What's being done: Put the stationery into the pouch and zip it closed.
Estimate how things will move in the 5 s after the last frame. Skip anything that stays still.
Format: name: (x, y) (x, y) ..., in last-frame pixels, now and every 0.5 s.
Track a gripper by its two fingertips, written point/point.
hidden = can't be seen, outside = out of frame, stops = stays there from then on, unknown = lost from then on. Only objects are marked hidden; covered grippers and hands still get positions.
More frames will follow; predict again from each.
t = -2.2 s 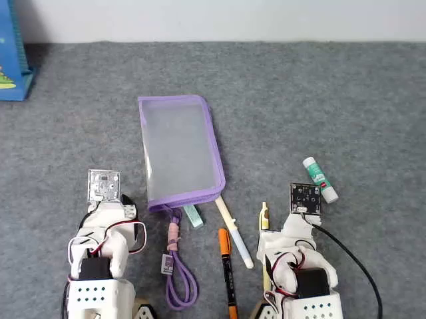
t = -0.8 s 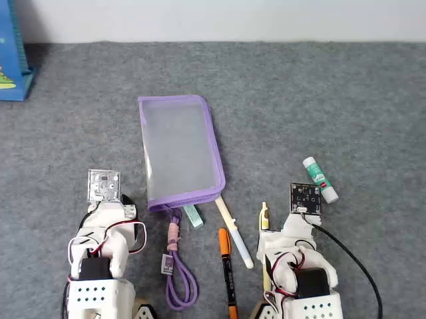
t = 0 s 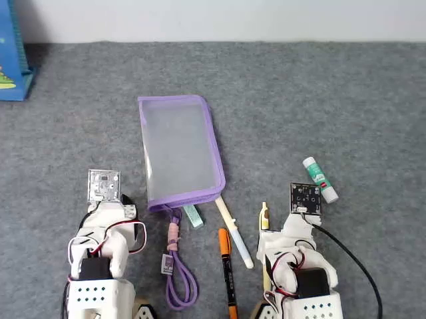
left gripper: (118, 202)/(124, 200) (131, 202)/(136, 201) (142, 203)/(147, 201) (103, 204)/(108, 203) (81, 208)/(87, 206) (83, 213)/(89, 211) stops
right gripper: (278, 235)/(284, 234) (278, 235)/(284, 234) (278, 235)/(284, 234) (277, 234)/(283, 233) (279, 226)/(285, 224) (281, 212)/(287, 209) (277, 206)/(283, 202) (274, 200)/(280, 196) (225, 217)/(233, 209) (184, 218)/(198, 204) (170, 222)/(185, 209)

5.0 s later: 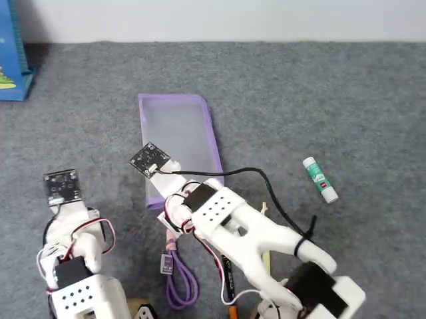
purple-trimmed mesh zipper pouch: (179, 152) (174, 150) (174, 150) (175, 150) (177, 150) (185, 148) (187, 142) (188, 141) (190, 146) (192, 152) (194, 158)
left gripper: (81, 213)/(87, 211) (72, 214)/(79, 211) (69, 211)/(89, 207) (62, 216)/(87, 209) (61, 217)/(86, 210) (78, 210)/(103, 209) (106, 199)/(143, 200) (121, 185)/(161, 191) (127, 180)/(156, 187) (129, 178)/(146, 183) (130, 176)/(136, 178)
right gripper: (170, 222)/(185, 209) (162, 223)/(175, 210) (162, 227)/(173, 215) (161, 227)/(169, 219) (166, 220)/(170, 216) (171, 208)/(176, 204) (176, 200)/(181, 196) (175, 198)/(180, 194) (176, 199)/(181, 195) (177, 202)/(182, 197) (178, 205)/(184, 199)

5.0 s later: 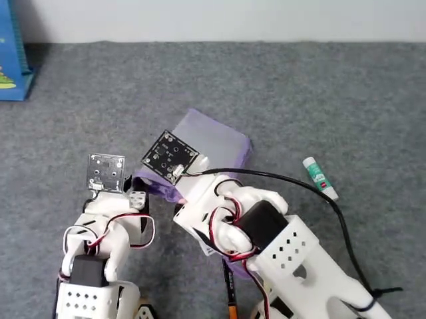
purple-trimmed mesh zipper pouch: (194, 158) (179, 152) (185, 149) (191, 156) (185, 167) (179, 174) (166, 173) (158, 172) stops
left gripper: (130, 176)/(136, 178) (121, 176)/(127, 177) (119, 176)/(139, 177) (123, 181)/(147, 182) (125, 190)/(140, 191) (125, 196)/(132, 197) (113, 190)/(119, 195) (104, 186)/(111, 193) stops
right gripper: (178, 205)/(184, 199) (217, 190)/(222, 185) (237, 186)/(242, 181) (242, 189)/(250, 184) (248, 190)/(260, 185) (254, 193)/(269, 187) (258, 207)/(276, 200) (259, 219)/(280, 211) (255, 225)/(276, 219) (255, 226)/(271, 222) (258, 222)/(267, 220)

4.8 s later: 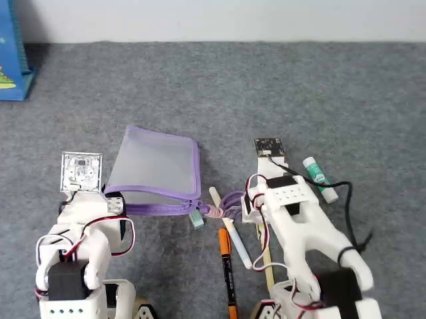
purple-trimmed mesh zipper pouch: (158, 172) (157, 172) (161, 166) (168, 153) (177, 154) (179, 155) stops
yellow pen: (265, 249) (265, 243) (268, 220) (246, 173) (220, 133) (206, 135) (196, 146) (186, 158) stops
left gripper: (104, 186)/(111, 193) (103, 184)/(109, 191) (112, 175)/(119, 178) (124, 165)/(130, 167) (133, 161)/(139, 164) stops
right gripper: (258, 226)/(268, 224) (258, 217)/(267, 215) (258, 188)/(271, 186) (242, 143)/(258, 140) (220, 109)/(239, 105) (217, 112)/(238, 107) (219, 123)/(242, 117) (221, 135)/(246, 127) (250, 149)/(277, 143) (286, 164)/(314, 159) (300, 169)/(324, 165)

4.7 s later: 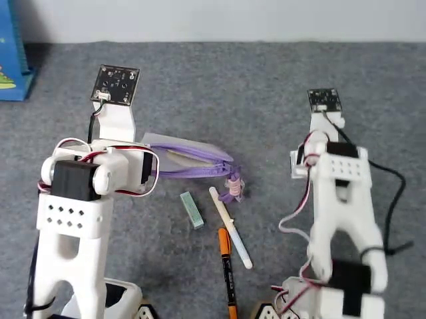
purple-trimmed mesh zipper pouch: (182, 157) (182, 158) (182, 158) (182, 158) (182, 158) (181, 159) (181, 160) (182, 159) (182, 159) (181, 158) (172, 156)
yellow pen: (186, 160) (186, 161) (186, 161) (186, 161) (186, 161) (186, 161) (186, 160) (186, 160) (186, 161) (185, 159) (175, 160)
green and white glue stick: hidden hidden (307, 176) (301, 179) (278, 183) (244, 148) (226, 133) (197, 142) (187, 148) (171, 149) (143, 159)
left gripper: (134, 160)/(140, 163) (135, 161)/(140, 164) (135, 162)/(140, 165) (135, 162)/(140, 165) (135, 162)/(140, 165) (134, 162)/(139, 165) (132, 162)/(137, 165) (132, 161)/(137, 164) (132, 161)/(137, 164) (131, 161)/(136, 164) (121, 160)/(126, 162)
right gripper: (301, 170)/(329, 166) (300, 169)/(321, 165) (298, 168)/(312, 164) (292, 169)/(307, 166) (259, 161)/(277, 156) (222, 128)/(243, 124) (208, 116)/(227, 110) (182, 132)/(198, 121) (173, 140)/(187, 129) (178, 140)/(196, 129) (205, 162)/(229, 151)

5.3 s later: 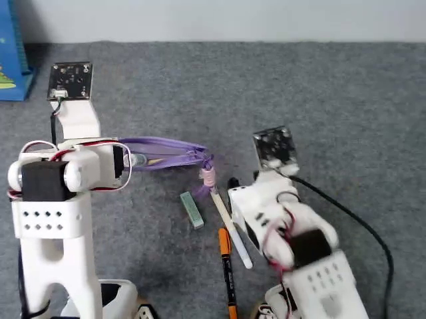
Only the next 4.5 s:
purple-trimmed mesh zipper pouch: (160, 154) (159, 155) (159, 156) (160, 157) (160, 158) (160, 158) (161, 159) (162, 160) (162, 161) (142, 156)
yellow pen: (161, 160) (161, 161) (160, 161) (161, 161) (162, 161) (162, 162) (163, 162) (163, 162) (163, 163) (142, 160)
green and white glue stick: (135, 160) (135, 160) (135, 160) (135, 161) (135, 161) (135, 161) (135, 161) (135, 161) (135, 161) (118, 160)
cream and pale blue pen: (230, 228) (230, 228) (231, 229) (234, 231) (239, 215) (225, 180) (191, 142) (166, 140) (146, 164) (124, 162)
left gripper: (109, 159)/(114, 161) (109, 160)/(114, 162) (109, 161)/(114, 162) (109, 162)/(114, 163) (109, 162)/(114, 163) (109, 162)/(115, 164) (110, 163)/(115, 164) (110, 163)/(115, 164) (111, 163)/(116, 164) (91, 162)/(96, 163)
right gripper: (232, 179)/(257, 173) (221, 204)/(241, 196) (220, 214)/(233, 208) (225, 214)/(233, 211) (224, 192)/(235, 187) (206, 158)/(221, 151) (173, 123)/(191, 115) (160, 119)/(180, 106) (162, 134)/(184, 116) (223, 171)/(245, 165)

